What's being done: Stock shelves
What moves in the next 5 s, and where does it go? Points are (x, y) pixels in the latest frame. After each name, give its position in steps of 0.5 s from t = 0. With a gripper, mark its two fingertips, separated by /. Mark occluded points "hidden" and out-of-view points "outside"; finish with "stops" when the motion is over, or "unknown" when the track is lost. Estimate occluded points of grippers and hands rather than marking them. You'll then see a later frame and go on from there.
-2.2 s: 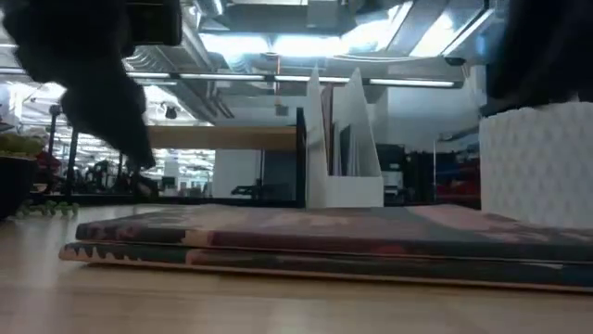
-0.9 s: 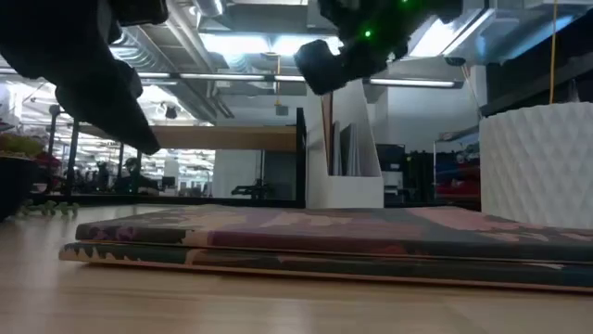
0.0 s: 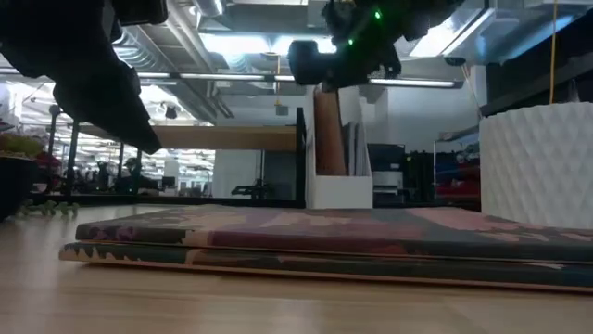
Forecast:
dark green floral notebook: (330, 254) (330, 254) (330, 254) (330, 254) (321, 258) (310, 264) (299, 268) stops
pink and purple floral notebook: (335, 232) (335, 232) (335, 232) (335, 232) (325, 237) (312, 242) (301, 246) (303, 246) (311, 247) stops
lettered notebook with orange back: (330, 139) (333, 61) (333, 19) (381, 63) (391, 98) (381, 134) (340, 186) (312, 216) (319, 217) (315, 217) (311, 221)
floral notebook with orange back: (344, 161) (336, 161) (330, 161) (329, 161) hidden hidden (329, 161) stops
left gripper: (160, 147)/(152, 153) (170, 134)/(163, 140) (177, 84)/(171, 90) (185, 36)/(179, 42) (153, 86)/(147, 93) (120, 147)/(113, 154) (110, 168)/(108, 172) (76, 207)/(91, 199) (95, 210)/(108, 200) (105, 210)/(119, 202) (97, 211)/(108, 202)
right gripper: (323, 89)/(331, 89) outside outside outside outside (229, 51)/(227, 42) (237, 55)/(252, 53) (511, 111)/(524, 102) (570, 212)/(582, 208) (568, 188)/(581, 191) (552, 212)/(568, 212)

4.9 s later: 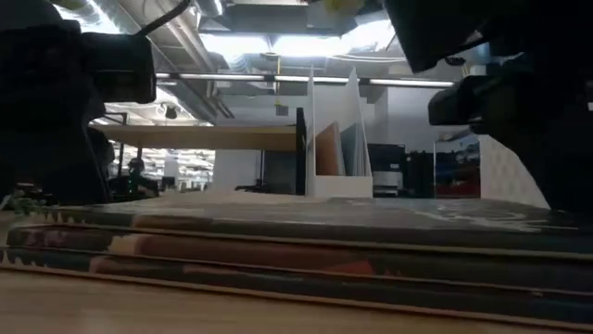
pink and purple floral notebook: (312, 247) (304, 246) (298, 245) stops
lettered notebook with orange back: (313, 222) (304, 219) (298, 218) stops
floral notebook with orange back: (329, 161) (329, 161) (329, 161) (329, 161) (329, 161) (329, 161) (329, 161) (329, 161) (330, 161) (333, 145) (329, 68)
left gripper: (100, 212)/(111, 202) (86, 210)/(97, 202) (77, 210)/(88, 202) (75, 210)/(86, 202) (82, 208)/(92, 201) (85, 206)/(95, 199) (105, 198)/(111, 192) (110, 198)/(115, 191) (111, 198)/(117, 191) (113, 197)/(119, 191) (126, 185)/(129, 182)
right gripper: (556, 212)/(571, 212) (539, 213)/(557, 215) (528, 213)/(549, 217) outside (349, 35)/(361, 28) (329, 23)/(348, 20) (319, 84)/(341, 81) (323, 121)/(344, 118) (325, 131)/(341, 129) (332, 114)/(339, 114) (335, 37)/(342, 37)

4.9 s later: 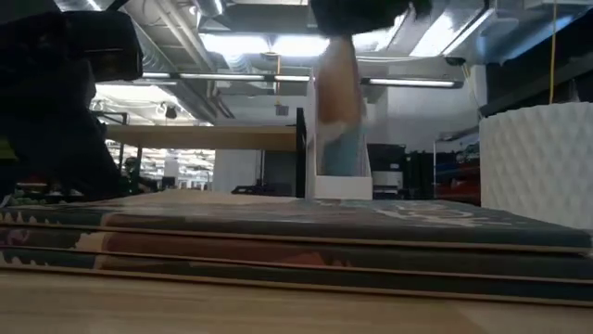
floral notebook with orange back: (338, 82) (292, 14) (273, 80) (311, 123) (299, 149) (297, 168) (298, 182) (294, 204) stops
left gripper: (122, 194)/(127, 188) (141, 149)/(135, 156) outside (113, 2)/(96, 14) (140, 15)/(90, 37) (143, 68)/(112, 83) (137, 100)/(129, 108) stops
right gripper: (335, 37)/(342, 37) outside outside (523, 37)/(528, 20) (486, 109)/(492, 87) (484, 157)/(485, 133) (520, 186)/(497, 152) (489, 139)/(483, 122) (395, 40)/(383, 26) (334, 96)/(339, 82) (340, 118)/(339, 110)

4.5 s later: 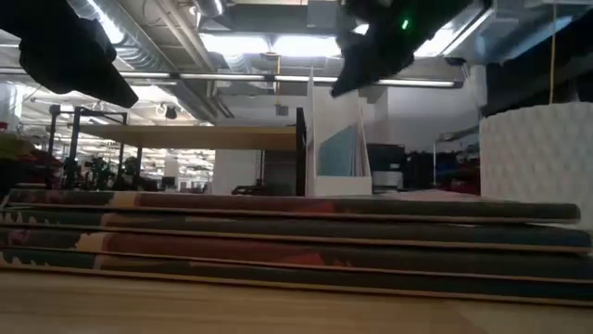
notebook with blue back: (341, 162) (341, 162) (342, 162) (340, 93) (318, 25) (289, 39) (307, 98) (322, 134) (310, 141) (318, 143) (329, 169)
left gripper: (137, 99)/(129, 108) (137, 99)/(129, 107) (137, 98)/(129, 107) (137, 98)/(129, 107) (142, 38)/(134, 44) outside outside outside outside outside outside
right gripper: (334, 96)/(339, 82) (340, 118)/(339, 110) (346, 140)/(338, 138) (342, 64)/(334, 62) outside outside outside (513, 122)/(509, 96) (473, 129)/(471, 100) (487, 134)/(481, 103) (558, 164)/(468, 104)

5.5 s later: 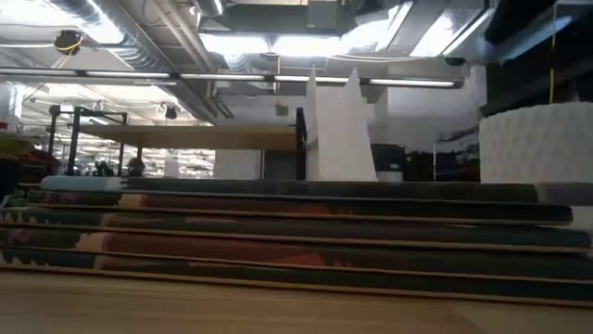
left gripper: outside outside (137, 12)/(80, 38) (129, 23)/(103, 60) (133, 35)/(148, 66) (148, 55)/(161, 83) (161, 71)/(166, 90) stops
right gripper: (556, 56)/(489, 39) outside (524, 45)/(476, 19) (488, 68)/(459, 22) (479, 89)/(452, 39) (484, 111)/(453, 73) (486, 128)/(449, 114) (489, 116)/(456, 96) (482, 113)/(487, 67) (482, 113)/(491, 65) (482, 112)/(492, 64)

